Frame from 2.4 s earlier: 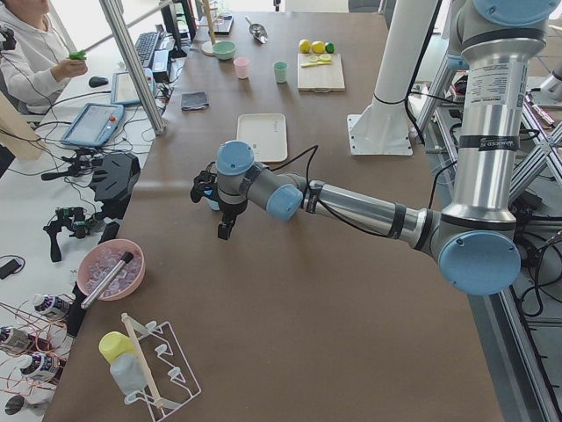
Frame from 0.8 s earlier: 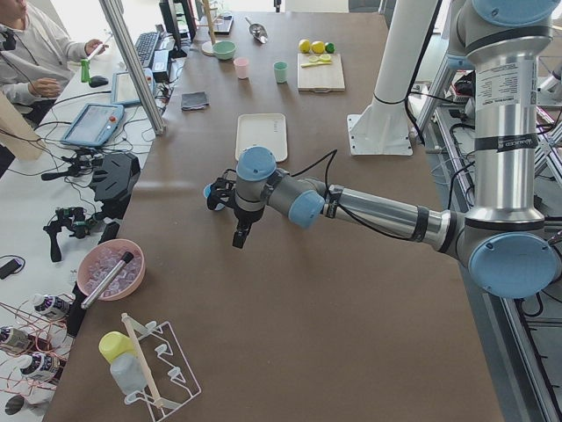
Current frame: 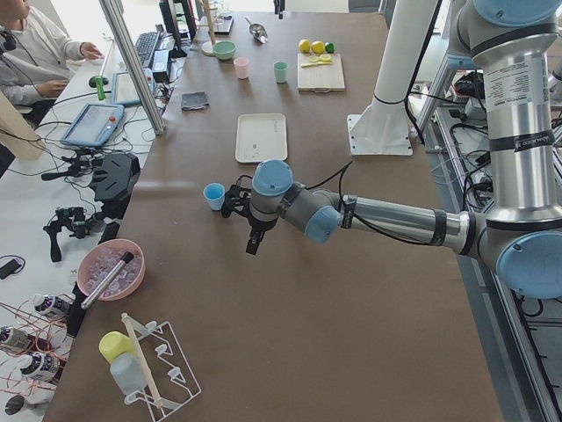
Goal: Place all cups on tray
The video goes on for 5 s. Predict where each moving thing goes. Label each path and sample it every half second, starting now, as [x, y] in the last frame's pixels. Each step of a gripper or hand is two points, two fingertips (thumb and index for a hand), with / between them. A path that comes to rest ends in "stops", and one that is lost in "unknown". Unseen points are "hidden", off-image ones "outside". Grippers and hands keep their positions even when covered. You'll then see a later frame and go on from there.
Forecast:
green cup: [280, 72] [280, 72] [280, 72] [280, 72] [278, 74] [275, 76] [270, 94] [266, 108] [266, 113] stops
cream cup: hidden hidden hidden hidden hidden [289, 201] [289, 201] [289, 201] [288, 201] [287, 199] [279, 171]
robot's left gripper: [253, 249]/[262, 223] [254, 250]/[263, 224] [253, 251]/[263, 225] [253, 251]/[263, 225] [253, 250]/[263, 224] [250, 238]/[256, 212] [262, 213]/[264, 190] [278, 213]/[280, 192] [284, 216]/[286, 198] [288, 209]/[289, 200] [279, 174]/[279, 173]
robot's right gripper: [280, 21]/[276, 16] [282, 43]/[280, 38] [281, 60]/[280, 57] [282, 65]/[282, 63] [281, 68]/[281, 67] [275, 71]/[275, 71] [269, 90]/[269, 90] [267, 106]/[268, 105] [265, 108]/[266, 105] [254, 74]/[257, 69] [246, 55]/[248, 49]

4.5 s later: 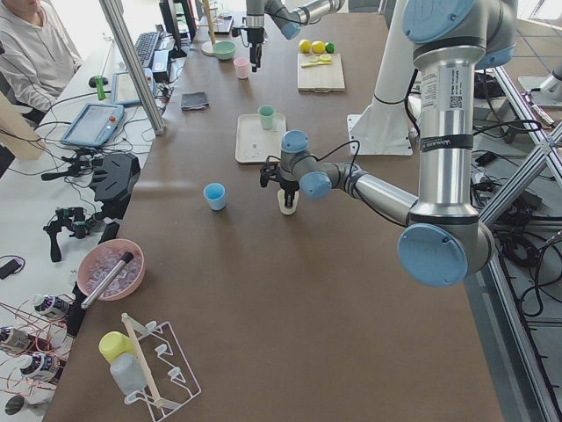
pink cup: [241, 68] [241, 68] [241, 68] [240, 68] [237, 69] [234, 69] hidden [243, 107] [244, 111] [245, 114] [245, 116]
cream cup: [288, 201] [280, 174] [272, 146] [266, 133] [264, 135] [261, 137] [263, 138] hidden hidden [263, 138] [263, 138]
blue cup: [214, 196] [214, 196] [214, 196] [214, 196] [214, 196] [214, 196] [214, 196] [214, 196] [215, 196] [216, 197] [216, 181]
hand on the left: outside outside outside outside outside [80, 65]/[88, 69] [91, 73]/[99, 76] [90, 76]/[97, 82] stops
robot's left gripper: [287, 210]/[289, 200] [281, 178]/[281, 178] [268, 139]/[268, 138] [265, 136]/[265, 136] [260, 138]/[262, 129] [243, 143]/[248, 128] [218, 171]/[228, 156] [208, 188]/[218, 172] [203, 206]/[212, 189] [207, 212]/[213, 200] [213, 192]/[213, 191]
robot's right gripper: [255, 77]/[258, 72] [247, 56]/[249, 50] [244, 54]/[245, 47] [246, 63]/[248, 55] [246, 66]/[247, 62] [238, 67]/[238, 67] [239, 89]/[239, 89] [247, 107]/[247, 107] [246, 106]/[249, 102] [244, 95]/[249, 88] [241, 90]/[246, 83]

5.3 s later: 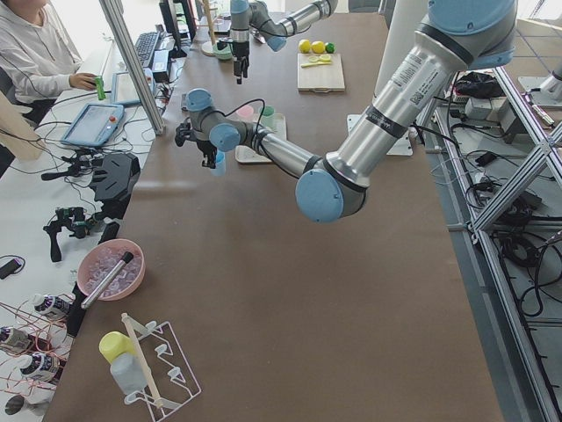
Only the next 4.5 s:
blue cup: [216, 163] [238, 141] [246, 142] hidden hidden hidden hidden [248, 142] stops
hand on the left: [91, 75]/[97, 80] [91, 75]/[97, 80] [91, 75]/[97, 81] [91, 75]/[96, 81] [91, 75]/[96, 80] [89, 74]/[95, 79] [88, 72]/[93, 77] [86, 71]/[91, 76] [83, 71]/[88, 76] [80, 70]/[85, 75]
hand on the right: outside [75, 65]/[79, 68] [122, 36]/[131, 36] [139, 32]/[149, 31] [144, 36]/[154, 35] [122, 47]/[131, 46] [95, 59]/[101, 59] [76, 67]/[81, 68] stops
robot's left gripper: [214, 166]/[214, 166] [236, 145]/[236, 144] [244, 146]/[245, 140] [233, 160]/[238, 143] [226, 191]/[235, 172] [227, 231]/[241, 210] [245, 257]/[258, 234] [249, 265]/[261, 240] stops
robot's right gripper: [240, 87]/[245, 80] [240, 79]/[244, 72] [241, 73]/[244, 66] [241, 65]/[244, 59] [247, 47]/[248, 41] [259, 31]/[258, 25] [270, 22]/[269, 15] [275, 19]/[273, 12] stops

